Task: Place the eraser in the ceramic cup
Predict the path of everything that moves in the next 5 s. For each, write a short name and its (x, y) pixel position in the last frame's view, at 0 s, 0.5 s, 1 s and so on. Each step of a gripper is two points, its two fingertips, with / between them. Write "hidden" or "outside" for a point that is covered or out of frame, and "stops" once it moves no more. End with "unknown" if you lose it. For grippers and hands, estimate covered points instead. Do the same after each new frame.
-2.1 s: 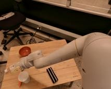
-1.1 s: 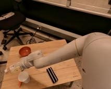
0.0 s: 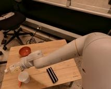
robot's right gripper: (10, 72)/(19, 59) (17, 68)/(27, 56) (31, 70)/(41, 60) (36, 78)/(46, 67) (32, 77)/(44, 65) (31, 64)/(43, 55) (35, 66)/(46, 59) (41, 72)/(52, 65) (41, 71)/(52, 64) (40, 72)/(51, 65) (40, 73)/(51, 66)

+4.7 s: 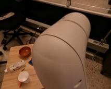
black and white striped eraser: hidden hidden hidden hidden hidden hidden hidden hidden hidden (39, 57) (32, 54)
robot's right gripper: (41, 72)/(51, 65) (41, 74)/(51, 67) (44, 75)/(54, 67) (43, 73)/(52, 65) (43, 73)/(52, 65) (43, 74)/(52, 66) (45, 72)/(50, 68) (46, 69)/(47, 68) (42, 59)/(42, 59) (36, 50)/(37, 50) (31, 40)/(31, 40)

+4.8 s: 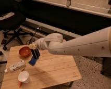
black and white striped eraser: (35, 52) (28, 57) (22, 62) (19, 65) (18, 67) (19, 69) (20, 70) (21, 71) (23, 73) (25, 76) (26, 72)
white cup: (24, 77) (24, 77) (24, 77) (24, 77) (24, 77) (24, 77) (24, 77) (24, 77) (24, 77) (25, 77) (27, 74)
robot's right gripper: (33, 44)/(33, 43) (25, 39)/(26, 38) (19, 52)/(20, 52) (13, 63)/(13, 62) (16, 63)/(16, 62) (19, 64)/(19, 63) (16, 67)/(17, 66) (16, 72)/(20, 62) (15, 75)/(21, 60) (15, 75)/(21, 59) (15, 74)/(22, 58)

